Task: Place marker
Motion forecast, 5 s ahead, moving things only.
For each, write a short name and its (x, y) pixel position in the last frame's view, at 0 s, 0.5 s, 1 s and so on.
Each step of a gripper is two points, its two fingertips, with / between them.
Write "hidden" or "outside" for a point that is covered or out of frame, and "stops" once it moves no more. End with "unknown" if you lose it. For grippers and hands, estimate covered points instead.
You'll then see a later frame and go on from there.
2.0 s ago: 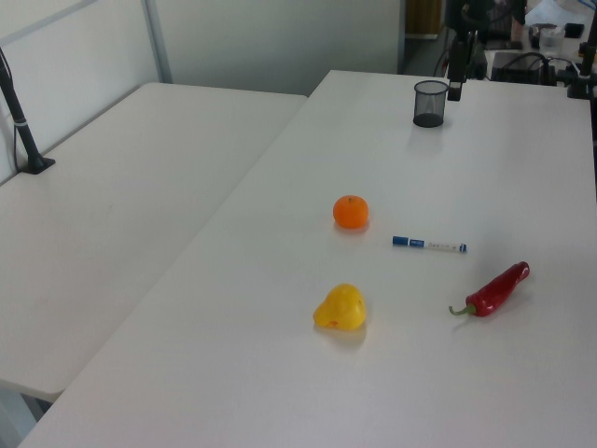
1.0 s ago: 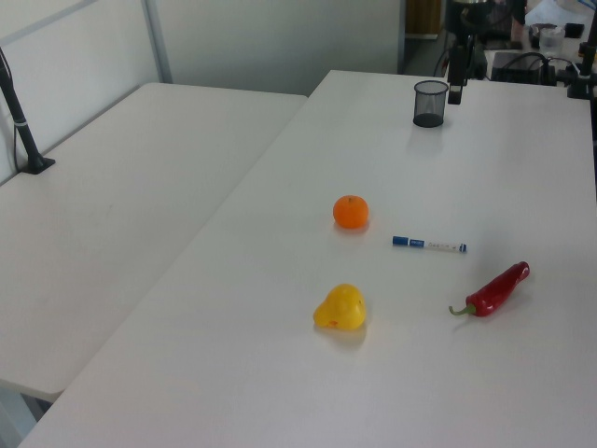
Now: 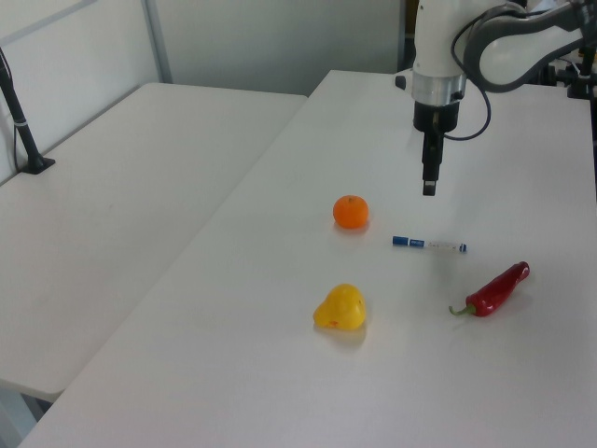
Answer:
blue and white marker: (429, 245) (429, 245) (429, 245) (429, 245) (429, 244) (428, 242) (421, 222) (418, 167) (425, 113) (420, 71) (416, 39)
gripper: (430, 171)/(428, 194) (422, 200)/(419, 224) (422, 214)/(419, 235) (422, 227)/(422, 245) (424, 237)/(424, 248) (425, 243)/(425, 247) (416, 223)/(415, 227) (415, 167)/(414, 170) (424, 115)/(422, 117) (421, 72)/(418, 74) (415, 36)/(411, 38)

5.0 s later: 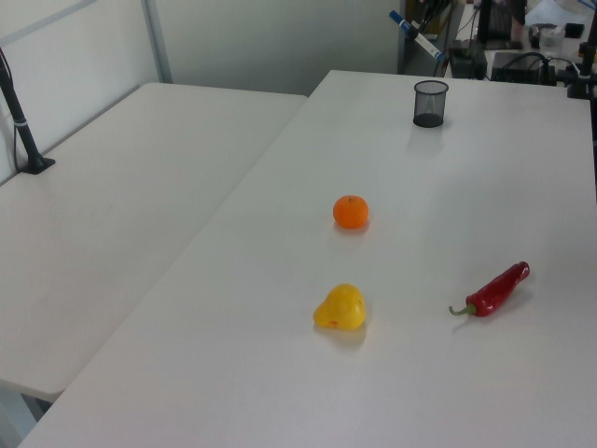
blue and white marker: (416, 36) (420, 28) (427, 30) (439, 41) (436, 59) (426, 66) (420, 80) (427, 99) stops
gripper: (415, 35)/(411, 36) (420, 28)/(415, 30) (426, 30)/(422, 31) (440, 40)/(435, 42) (435, 58)/(430, 60) (425, 62)/(420, 64) (423, 69)/(411, 75) (430, 59)/(405, 71) (440, 38)/(415, 47) (476, 26)/(451, 32) (476, 17)/(454, 24)

